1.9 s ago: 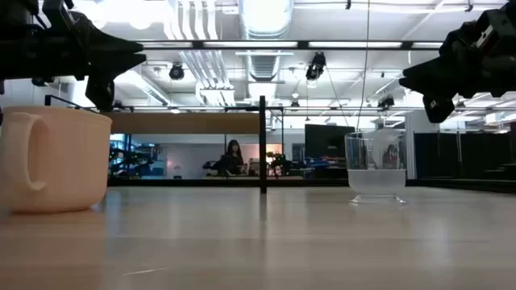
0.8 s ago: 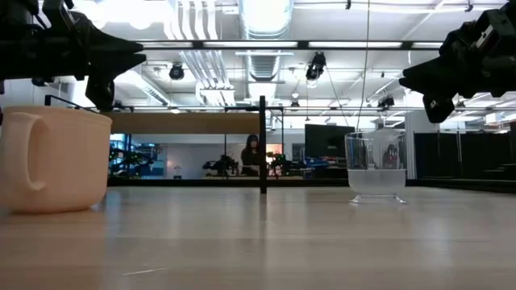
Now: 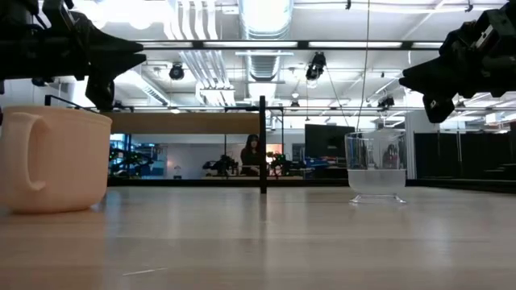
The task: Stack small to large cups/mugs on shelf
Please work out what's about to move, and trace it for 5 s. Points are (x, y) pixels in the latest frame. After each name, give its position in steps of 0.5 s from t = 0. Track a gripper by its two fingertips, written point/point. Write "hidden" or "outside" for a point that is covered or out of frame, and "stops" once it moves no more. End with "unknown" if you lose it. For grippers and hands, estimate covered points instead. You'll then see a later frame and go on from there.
robot's left gripper: (144, 64)/(142, 57) (144, 64)/(142, 57) (144, 64)/(142, 57) (130, 6)/outside (144, 13)/(141, 5) outside outside outside outside outside outside
robot's right gripper: (402, 76)/(399, 82) (402, 71)/(398, 78) (397, 70)/(395, 76) (394, 57)/(393, 62) (395, 40)/(394, 46) (374, 7)/(373, 12) outside outside outside outside outside

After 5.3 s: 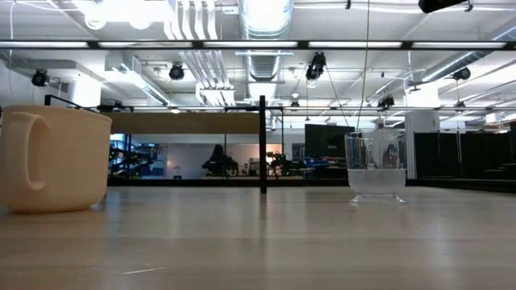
amber faceted glass: hidden hidden hidden hidden hidden hidden hidden hidden hidden (488, 66) (425, 46)
robot's right gripper: outside outside outside outside outside outside outside outside outside outside (442, 21)/(442, 21)

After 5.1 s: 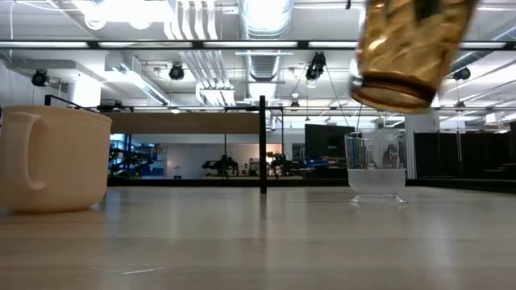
amber faceted glass: (413, 42) (339, 26) (265, 10) (246, 13) (241, 20) (235, 28) (236, 43) (235, 52) (246, 66) (257, 80) (265, 92)
robot's left gripper: outside outside outside outside outside outside outside (173, 1)/(176, 1) outside outside outside
robot's right gripper: (418, 17)/(418, 17) (342, 12)/(342, 12) outside (278, 15)/(278, 15) (273, 17)/(273, 17) (258, 27)/(258, 27) (261, 38)/(261, 38) (256, 47)/(256, 47) (287, 33)/(287, 33) (283, 52)/(283, 52) (276, 85)/(276, 85)

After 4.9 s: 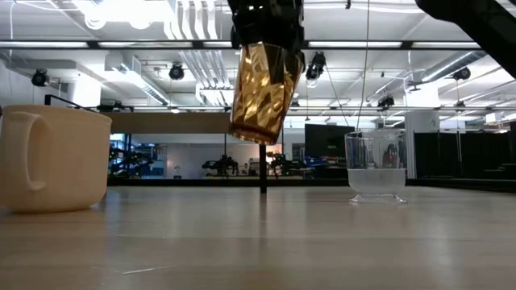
amber faceted glass: (265, 92) (263, 96) (260, 112) (256, 125) (252, 130) (248, 124) (241, 103) (231, 77) (224, 58) (230, 65) (234, 70)
robot's left gripper: outside outside outside outside outside (202, 4)/outside (210, 21)/(205, 17) (206, 38)/(203, 38) (207, 44)/(204, 44) (201, 40)/(201, 41) (205, 54)/(205, 55)
robot's right gripper: (277, 82)/(277, 82) (277, 83)/(277, 83) (273, 101)/(273, 101) (268, 108)/(268, 108) (265, 112)/(265, 112) (263, 111)/(263, 111) (260, 83)/(260, 83) (253, 50)/(253, 50) (244, 53)/(244, 53) (255, 64)/(255, 64) (252, 64)/(252, 64)

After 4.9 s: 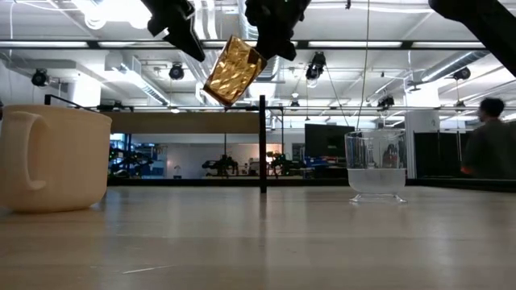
amber faceted glass: (235, 70) (233, 71) (234, 72) (238, 76) (238, 78) (237, 80) stops
robot's left gripper: (202, 55)/(201, 57) (202, 67)/(202, 68) (209, 75)/(209, 76) (213, 84)/(213, 85) (214, 85)/(215, 86) (216, 85)/(216, 86) (213, 95)/(213, 95) (217, 94)/(217, 94) (217, 94)/(217, 95) (216, 97)/(216, 98) (216, 99)/(216, 99)
robot's right gripper: (254, 65)/(254, 65) (252, 64)/(252, 64) (252, 64)/(252, 64) (251, 64)/(251, 64) (246, 60)/(246, 60) (242, 58)/(242, 58) (240, 67)/(240, 67) (237, 65)/(237, 65) (238, 66)/(238, 66) (238, 70)/(238, 71) (236, 73)/(237, 73)

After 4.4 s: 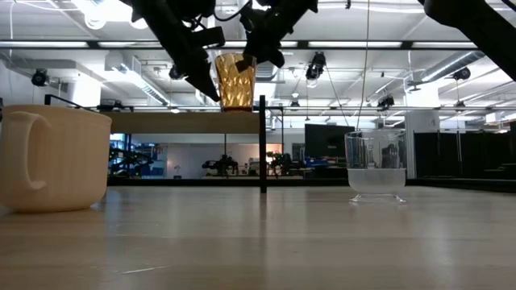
robot's left gripper: (216, 97)/(217, 97) (216, 99)/(216, 99) (216, 99)/(216, 100) (211, 96)/(211, 96) (205, 69)/(205, 69) (203, 37)/(204, 36) (204, 38)/(205, 37) (195, 34)/(196, 33) (174, 13)/(171, 8) (130, 42)/(125, 36) (99, 64)/(94, 56)
robot's right gripper: (238, 68)/(238, 68) (237, 73)/(238, 74) (237, 76)/(238, 77) (237, 76)/(237, 76) (235, 75)/(235, 75) (234, 74)/(234, 74) (233, 72)/(236, 76) (243, 46)/(246, 52) (296, 4)/(296, 11) outside outside

